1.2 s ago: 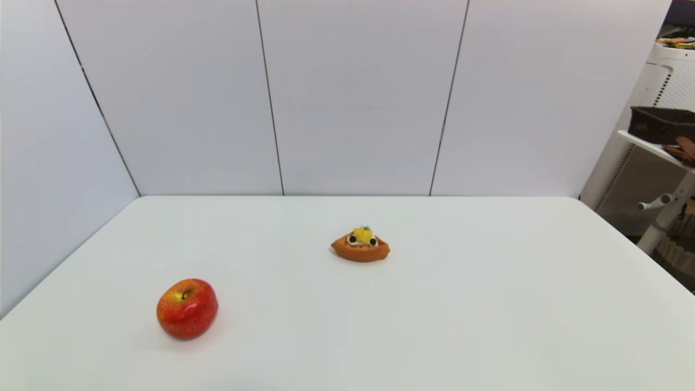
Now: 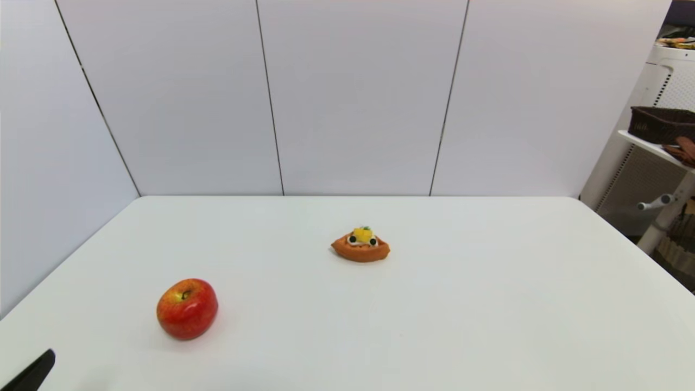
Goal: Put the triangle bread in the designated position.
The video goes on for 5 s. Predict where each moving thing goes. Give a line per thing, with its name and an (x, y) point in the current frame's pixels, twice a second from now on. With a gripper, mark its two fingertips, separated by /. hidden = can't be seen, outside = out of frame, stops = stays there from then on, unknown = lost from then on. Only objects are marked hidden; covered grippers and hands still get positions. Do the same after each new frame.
boat-shaped bread with fruit topping: (362, 245) (362, 245) (362, 245) (362, 245) (362, 245) (362, 245) (347, 240) (291, 221) (235, 201) (183, 201) (139, 240)
robot's left gripper: outside/(34, 359) (130, 179)/(182, 221) (301, 174)/(327, 212) (346, 207)/(367, 245) (349, 220)/(370, 256) (359, 228)/(372, 251) (363, 236)/(373, 254) (350, 219)/(360, 238) (265, 183)/(278, 198) (158, 185)/(178, 196) (120, 233)/(146, 236)

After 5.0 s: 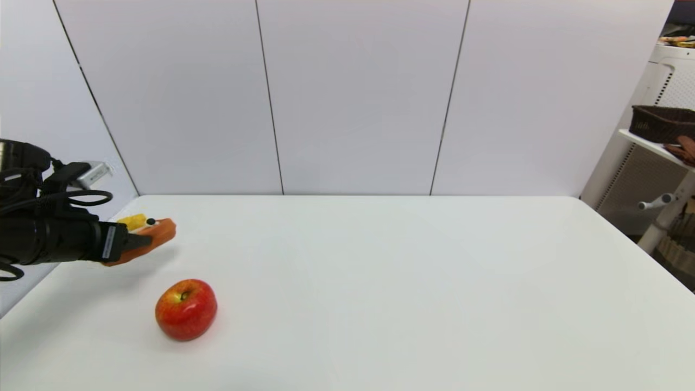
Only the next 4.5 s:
boat-shaped bread with fruit topping: (139, 240) (130, 285) (124, 301) (125, 313) stops
robot's left gripper: (120, 233)/(146, 236) (112, 280)/(140, 281) (103, 293)/(132, 293) (92, 295)/(140, 296) (62, 284)/(123, 288) outside/(62, 315) outside outside outside outside

